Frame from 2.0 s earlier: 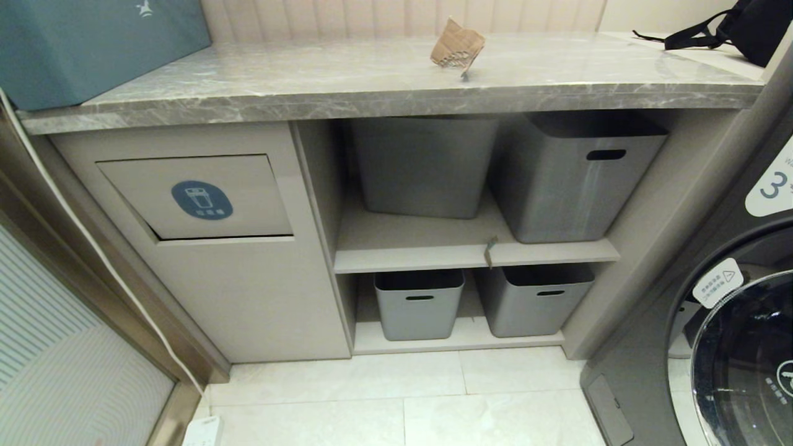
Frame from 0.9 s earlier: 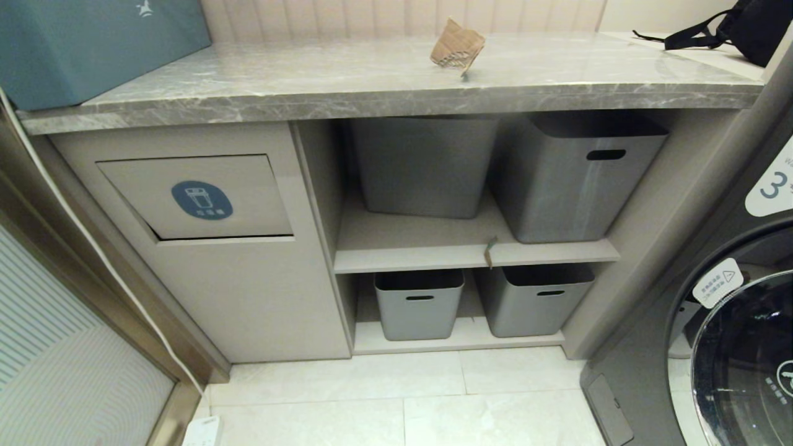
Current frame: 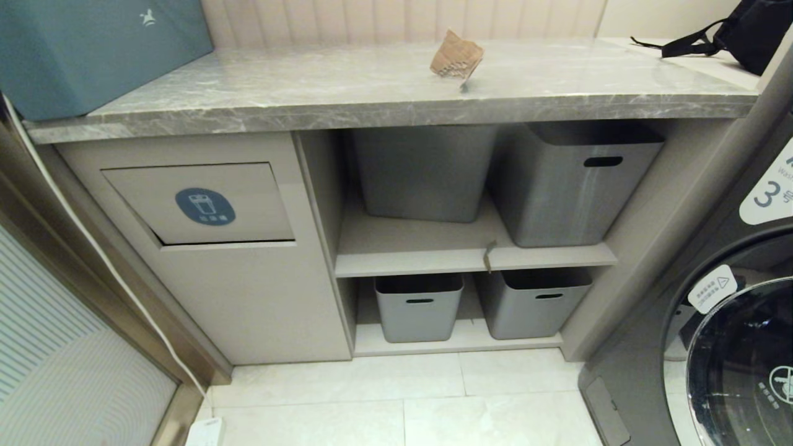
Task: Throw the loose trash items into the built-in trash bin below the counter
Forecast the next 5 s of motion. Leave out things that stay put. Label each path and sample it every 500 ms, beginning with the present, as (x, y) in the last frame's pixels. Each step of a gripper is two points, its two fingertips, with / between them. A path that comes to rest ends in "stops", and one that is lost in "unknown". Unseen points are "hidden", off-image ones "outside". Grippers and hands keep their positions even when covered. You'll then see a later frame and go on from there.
brown and teal cardboard scrap: (456, 59) (452, 106) (449, 146) (447, 181) (445, 206) (445, 212) (448, 228) (450, 247) (451, 253) (451, 253) hidden
trash bin flap with blue sticker: (202, 204) (218, 232) (232, 257) (245, 279) (253, 295) (255, 299) (244, 318) (234, 339) (230, 346) stops
robot's left gripper: outside outside outside outside outside outside outside outside outside (4, 299)/(6, 300) (320, 201)/(321, 202)

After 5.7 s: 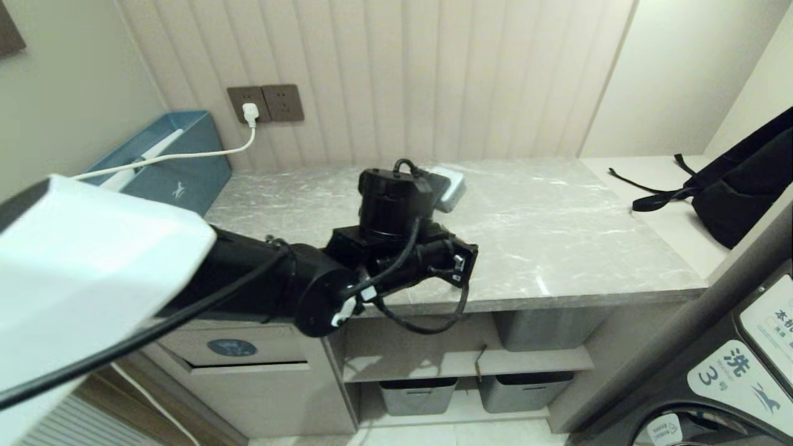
brown and teal cardboard scrap: hidden hidden hidden hidden hidden hidden hidden (249, 221) (109, 326) (79, 378) (89, 393)
robot's left gripper: (459, 232)/(481, 242) (463, 226)/(506, 250) (454, 240)/(501, 269) (446, 241)/(494, 270) (453, 250)/(485, 268) (464, 255)/(466, 255) (418, 215)/(420, 215) (257, 229)/(259, 229) (83, 347)/(86, 347) (74, 390)/(77, 390) (78, 418)/(81, 418)

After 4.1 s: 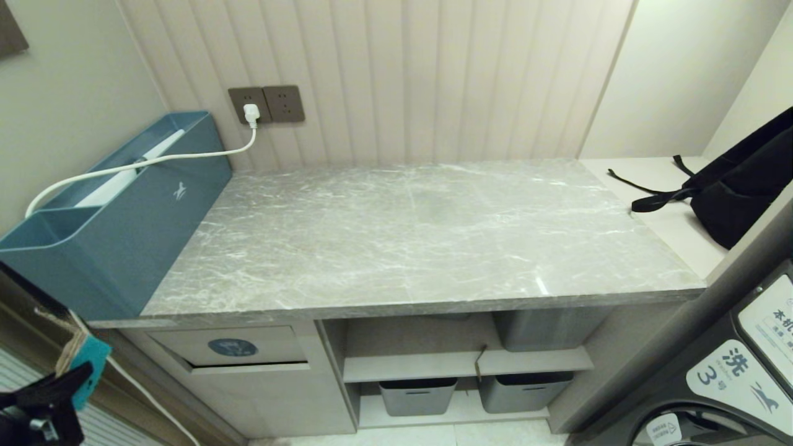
brown and teal cardboard scrap: (78, 356) (79, 386) (92, 396) (91, 409) (49, 432) hidden (47, 441) (40, 371) (132, 299) (192, 260) (210, 250)
trash bin flap with blue sticker: (230, 346) (230, 346) (223, 337) (212, 324) (195, 301) (173, 274) (149, 243) (138, 230) (138, 229) (141, 224) (144, 219)
robot's left gripper: (73, 362)/(76, 362) (73, 394)/(76, 395) (89, 423)/(91, 423) (94, 425)/(96, 425) outside outside outside (32, 384)/(35, 384) (142, 279)/(144, 279) (196, 261)/(197, 261) (219, 252)/(220, 252)

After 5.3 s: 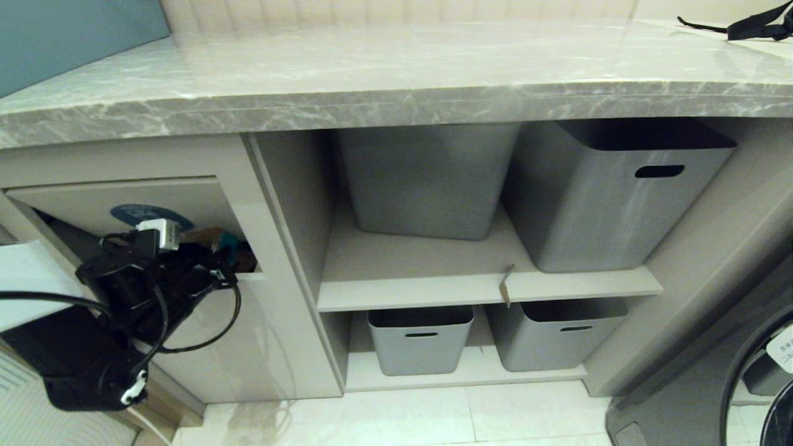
brown and teal cardboard scrap: (217, 247) (202, 249) hidden hidden hidden hidden (218, 270) stops
robot's left gripper: (221, 246)/(224, 245) (206, 243)/(239, 239) (203, 244)/(251, 236) (199, 250)/(252, 239) (177, 252)/(237, 239) (168, 270)/(231, 255) (152, 297)/(221, 282) (184, 300)/(247, 293) (201, 286)/(258, 274) (203, 280)/(259, 267) (202, 274)/(258, 260)

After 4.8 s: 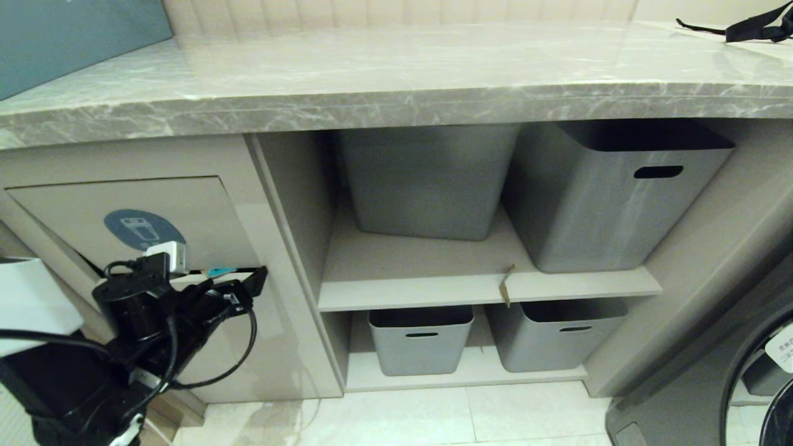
robot's left gripper: (201, 278)/(258, 264) (202, 276)/(258, 262) (193, 293)/(252, 279) (197, 275)/(255, 262) (203, 272)/(259, 259) (209, 266)/(264, 253) (218, 260)/(271, 247) (207, 261)/(263, 248) (179, 289)/(242, 275) (118, 320)/(191, 299) (131, 270)/(199, 250)

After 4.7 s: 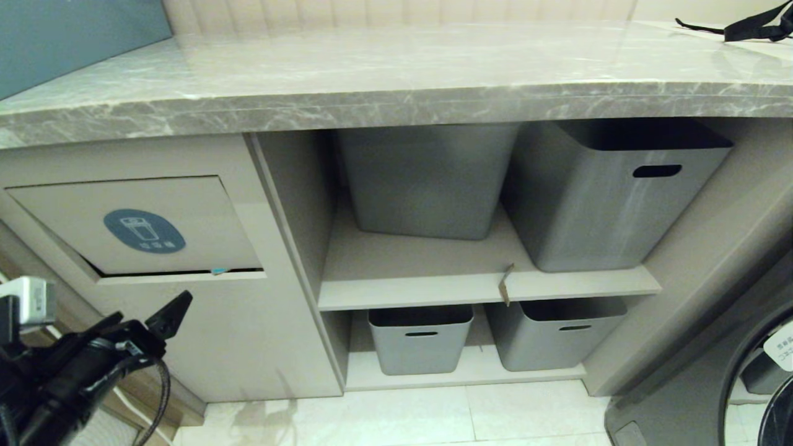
trash bin flap with blue sticker: (140, 227) (143, 222) (145, 217) (145, 217) (144, 219) (143, 222) (144, 221) (147, 216) stops
robot's left gripper: (110, 311)/(184, 289) (148, 259)/(211, 239) (160, 241)/(218, 226) (181, 234)/(235, 223) (189, 244)/(245, 229) (190, 270)/(242, 244) (209, 266)/(255, 238) (217, 260)/(261, 234) (231, 245)/(273, 222) (226, 250)/(271, 229) (183, 250)/(231, 225)

